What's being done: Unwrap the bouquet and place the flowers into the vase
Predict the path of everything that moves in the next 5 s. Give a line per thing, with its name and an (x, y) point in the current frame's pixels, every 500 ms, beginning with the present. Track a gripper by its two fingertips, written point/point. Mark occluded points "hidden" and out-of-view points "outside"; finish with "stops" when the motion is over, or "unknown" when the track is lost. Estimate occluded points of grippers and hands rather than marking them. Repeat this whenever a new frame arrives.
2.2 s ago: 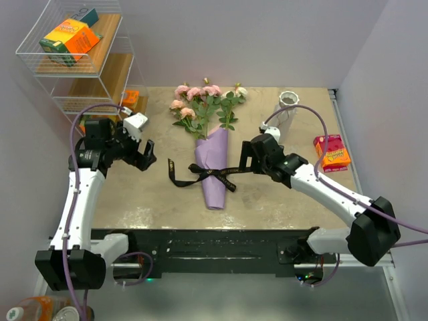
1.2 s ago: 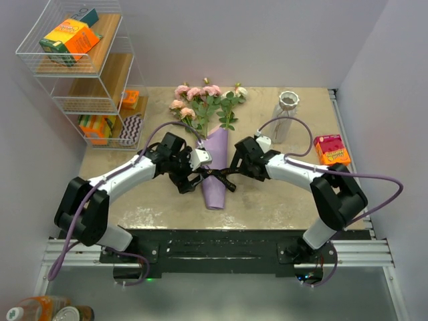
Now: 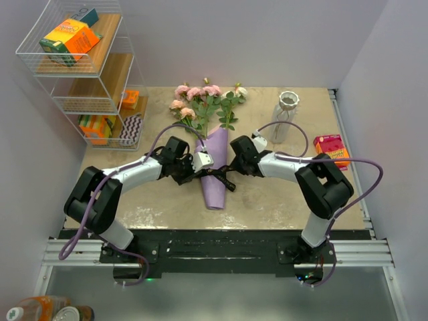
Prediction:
black ribbon: (207, 175) (207, 175) (207, 175) (207, 175) (207, 175) (207, 174) (207, 174) (206, 171) (197, 161) (185, 169) (194, 170)
purple and pink wrapping paper: (213, 167) (212, 167) (212, 168) (211, 168) (211, 168) (211, 168) (211, 168) (212, 168) (206, 170) (202, 171) (202, 171)
robot's left gripper: (190, 177)/(191, 180) (190, 178)/(190, 178) (190, 178)/(190, 179) (191, 176)/(191, 177) (191, 177)/(191, 177) (191, 177)/(191, 177) (190, 177)/(190, 177) (188, 174)/(188, 174) (163, 149)/(163, 149) (148, 159)/(148, 159) (156, 154)/(161, 160)
robot's right gripper: (233, 165)/(236, 167) (223, 165)/(232, 171) (215, 162)/(222, 167) (216, 162)/(224, 167) (221, 170)/(230, 176) (218, 170)/(226, 177) (221, 168)/(224, 171) (226, 162)/(226, 162) (262, 149)/(262, 149) (251, 155)/(261, 159) (211, 162)/(222, 160)

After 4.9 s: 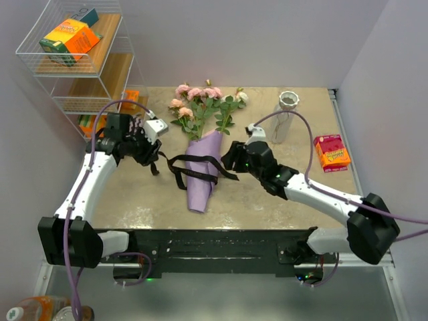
black ribbon: (194, 170) (194, 171) (194, 173) (195, 175) (199, 180) (195, 181) (197, 179) (197, 178) (199, 178) (202, 178) (203, 177)
robot's left gripper: (153, 152)/(158, 158) (159, 161)/(161, 164) (154, 184)/(160, 193) (151, 172)/(157, 181) (141, 174)/(141, 174) (120, 177)/(120, 177) (92, 181)/(98, 184) (97, 168)/(109, 175) (148, 151)/(157, 163) (183, 136)/(191, 150) (192, 145)/(198, 155)
robot's right gripper: (222, 159)/(233, 159) (197, 164)/(212, 160) (195, 160)/(211, 158) (208, 162)/(217, 162) (246, 163)/(253, 164) (215, 174)/(230, 169) (194, 187)/(206, 179) (196, 185)/(196, 185) (236, 167)/(239, 167) (254, 172)/(277, 176) (250, 160)/(272, 161)

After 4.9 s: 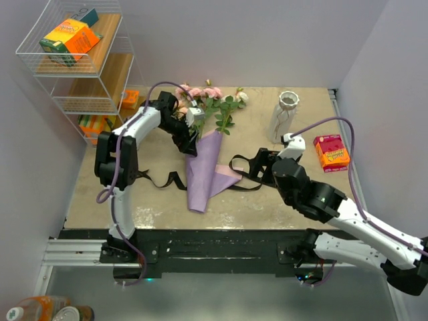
robot's left gripper: (191, 143)/(198, 155) (196, 148)/(196, 148) (207, 136)/(207, 136) (198, 134)/(208, 149) (192, 143)/(197, 156) (197, 155)/(197, 155) (212, 144)/(212, 148) (215, 139)/(217, 149) (197, 147)/(204, 155) (196, 141)/(204, 147) (201, 145)/(201, 145)
robot's right gripper: (251, 160)/(273, 161) (249, 157)/(270, 158) (253, 157)/(273, 157) (254, 159)/(274, 160) (253, 159)/(274, 160) (252, 159)/(273, 159) (251, 159)/(271, 159) (254, 158)/(275, 159) (261, 156)/(282, 156) (259, 156)/(280, 156) (256, 156)/(277, 156)

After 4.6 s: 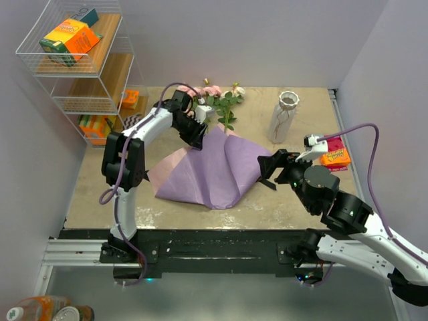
purple and pink wrapping paper: (210, 171) (214, 170) (216, 173) (215, 178) (216, 183) (218, 196) (220, 208) (221, 216) stops
robot's left gripper: (198, 145)/(202, 148) (201, 144)/(201, 144) (207, 153)/(207, 153) (198, 188)/(197, 190) (195, 213)/(190, 222) (193, 189)/(189, 203) (178, 151)/(181, 159) (169, 169)/(173, 175) (163, 173)/(167, 178) (158, 172)/(163, 177) (155, 172)/(159, 177)
robot's right gripper: (259, 156)/(279, 156) (255, 156)/(276, 155) (258, 141)/(280, 140) (251, 137)/(274, 136) (235, 143)/(259, 140) (236, 148)/(259, 144) (226, 135)/(247, 132) (220, 145)/(235, 143) (217, 141)/(227, 139) (221, 138)/(228, 137) (224, 136)/(224, 135)

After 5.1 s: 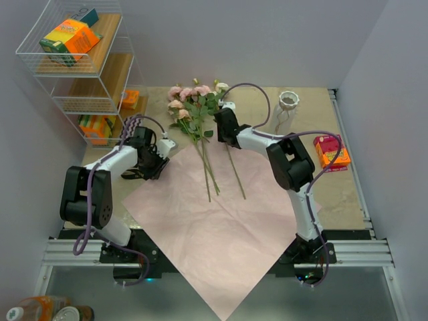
white rose stem: (225, 129) (244, 80) (272, 41) (315, 11) (332, 7) (318, 9) (304, 21) (291, 47) (285, 66) (286, 76) (287, 86)
robot's left gripper: (153, 173)/(158, 177) (149, 172)/(154, 176) (149, 172)/(154, 176) (149, 167)/(154, 171) (151, 162)/(155, 166) (154, 159)/(158, 163) (152, 159)/(156, 163) (146, 158)/(150, 162) stops
robot's right gripper: (224, 135)/(224, 135) (234, 89)/(234, 89) (273, 40)/(273, 40) (318, 4)/(319, 4) (335, 1)/(335, 1) (319, 7)/(319, 7) (294, 24)/(295, 24) (294, 47)/(299, 47) (288, 73)/(307, 80) (273, 102)/(297, 109) (263, 139)/(285, 140)

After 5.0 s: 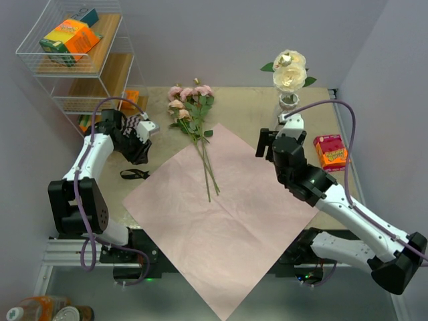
robot's left gripper: (144, 157)/(148, 161) (145, 158)/(148, 162) (144, 160)/(148, 165) (144, 161)/(148, 165) (144, 161)/(148, 165) (144, 162)/(147, 165) (144, 165)/(148, 169) stops
robot's right gripper: (261, 140)/(284, 140) (225, 168)/(239, 163) (202, 140)/(207, 139) (198, 146)/(204, 145) (200, 150)/(206, 149) (200, 149)/(203, 149) (201, 151)/(205, 150) (202, 147)/(207, 146) (202, 142)/(206, 141) (202, 145)/(207, 145) (206, 144)/(207, 144)

